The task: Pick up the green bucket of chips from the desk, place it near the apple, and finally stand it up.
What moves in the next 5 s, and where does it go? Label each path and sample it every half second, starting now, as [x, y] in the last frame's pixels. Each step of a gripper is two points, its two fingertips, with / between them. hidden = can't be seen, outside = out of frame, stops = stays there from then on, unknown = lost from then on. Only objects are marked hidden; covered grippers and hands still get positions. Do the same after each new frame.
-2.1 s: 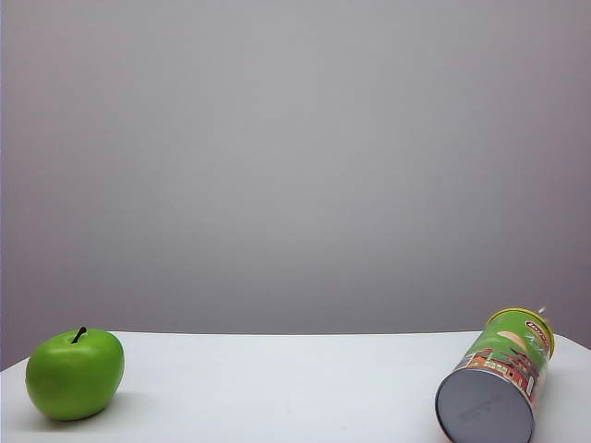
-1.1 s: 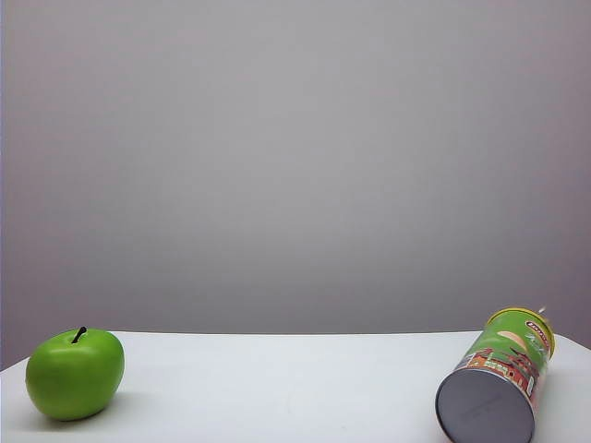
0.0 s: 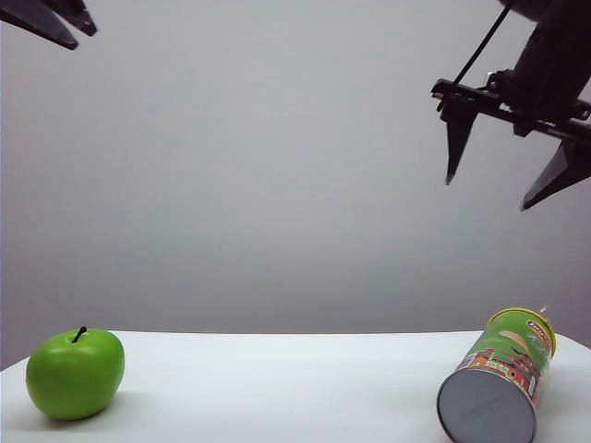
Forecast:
green chips can with yellow lid: [497, 378] [497, 378] [496, 378] [486, 377] [468, 361] [442, 325] [321, 236] [200, 187] [207, 223] [201, 267] [204, 287]
robot's left gripper: [82, 49]/[98, 37] [63, 67]/[113, 36] [59, 73]/[108, 40] [57, 75]/[106, 42] [57, 75]/[105, 42] [61, 71]/[110, 39] [71, 63]/[118, 33] [87, 65]/[130, 37] [93, 58]/[133, 32] [18, 78]/[64, 50] outside
robot's right gripper: [450, 179]/[525, 204] [478, 256]/[574, 280] [461, 336]/[558, 364] [441, 370]/[529, 404] [452, 368]/[511, 390] [420, 326]/[468, 345] [297, 190]/[333, 207] [174, 235]/[214, 233] [167, 244]/[207, 246] [172, 285]/[213, 285] [175, 299]/[215, 302]

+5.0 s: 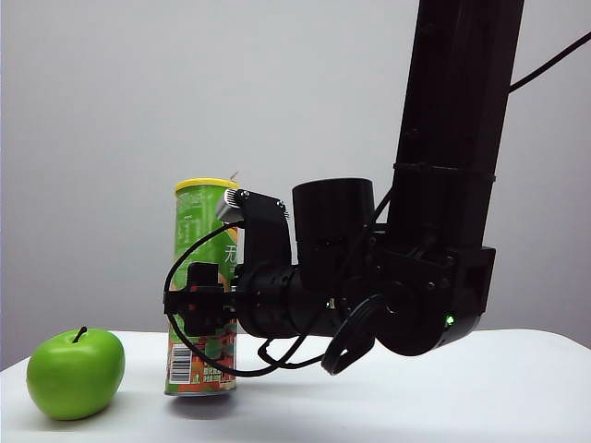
green chips can with yellow lid: [204, 287] [202, 288] [200, 292] [199, 300] [197, 302] [190, 303] stops
robot's right gripper: [175, 300]/[215, 302] [173, 301]/[214, 300] [149, 302]/[214, 301] [148, 288]/[213, 292] [160, 297]/[227, 313] [218, 267]/[283, 289] [305, 132]/[310, 135] [420, 77]/[420, 78] outside outside outside

